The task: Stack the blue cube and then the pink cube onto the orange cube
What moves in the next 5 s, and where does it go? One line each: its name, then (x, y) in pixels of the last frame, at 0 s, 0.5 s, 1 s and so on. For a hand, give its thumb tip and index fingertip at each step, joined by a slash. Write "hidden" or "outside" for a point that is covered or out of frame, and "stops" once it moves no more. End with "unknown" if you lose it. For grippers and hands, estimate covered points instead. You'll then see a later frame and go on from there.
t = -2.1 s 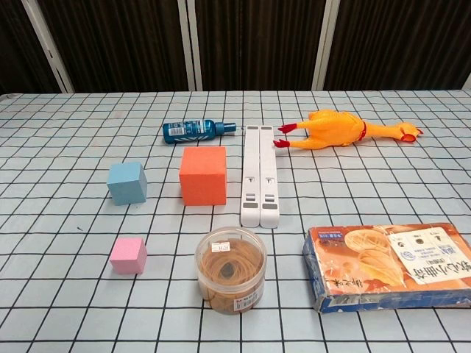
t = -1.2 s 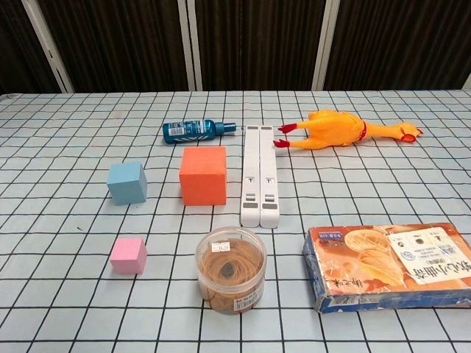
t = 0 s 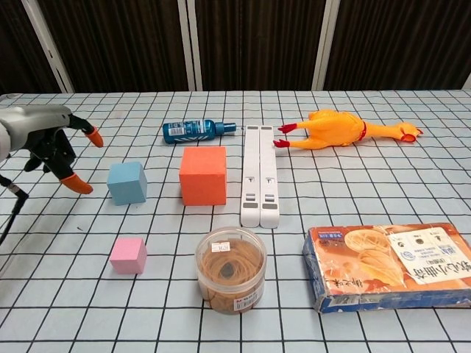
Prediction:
blue cube: (127, 183) (127, 183) (127, 183) (127, 184) (127, 186) (128, 186) (130, 180) (140, 159) (163, 116) (186, 129) (196, 144)
robot hand with orange fingertips: (91, 190)/(101, 146) (117, 193)/(124, 154) (116, 190)/(121, 157) (119, 192)/(124, 162) (119, 194)/(122, 167) (120, 193)/(123, 167) (122, 186)/(126, 161) (131, 165)/(135, 139) (152, 121)/(160, 93) (177, 134)/(183, 107) (189, 149)/(192, 123)

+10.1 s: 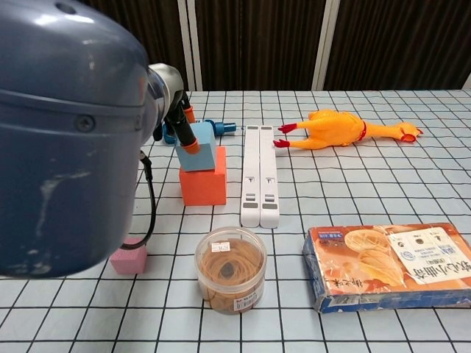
robot hand with orange fingertips: (197, 151)/(192, 124) (193, 147)/(187, 121) (196, 149)/(191, 122) (198, 147)/(192, 119) (189, 132)/(186, 98) (140, 111)/(149, 63) (76, 205)/(100, 148) (99, 254)/(119, 204) (115, 265)/(132, 224) (121, 266)/(136, 231) (125, 267)/(138, 236)

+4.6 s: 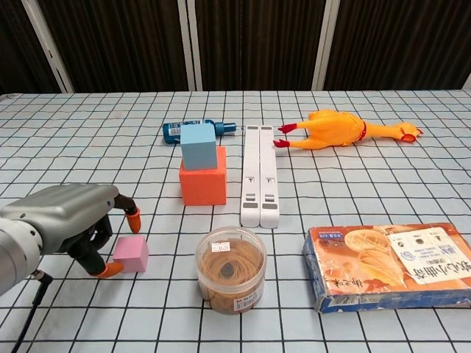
pink cube: (131, 254) (131, 254) (131, 254) (131, 254) (131, 254) (130, 252) (119, 208) (127, 99) (160, 80) (184, 99) (192, 114)
robot hand with orange fingertips: (122, 266)/(136, 232) (126, 268)/(139, 237) (124, 267)/(137, 237) (122, 264)/(134, 237) (120, 263)/(130, 238) (121, 260)/(131, 236) (107, 215)/(118, 191) (115, 103)/(121, 80) (154, 82)/(154, 62) (179, 100)/(178, 83) (186, 115)/(188, 99)

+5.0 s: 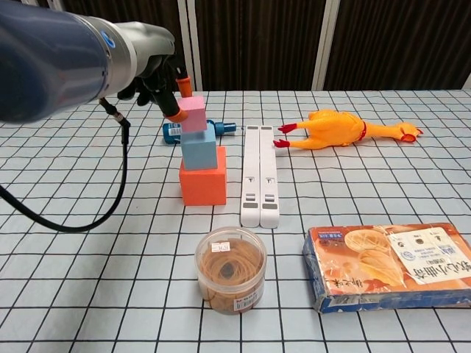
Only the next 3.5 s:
robot hand with orange fingertips: (186, 115)/(188, 99) (187, 120)/(189, 103) (187, 123)/(189, 105) (186, 122)/(189, 105) (185, 124)/(188, 105) (174, 107)/(176, 87) (116, 54)/(127, 25) outside

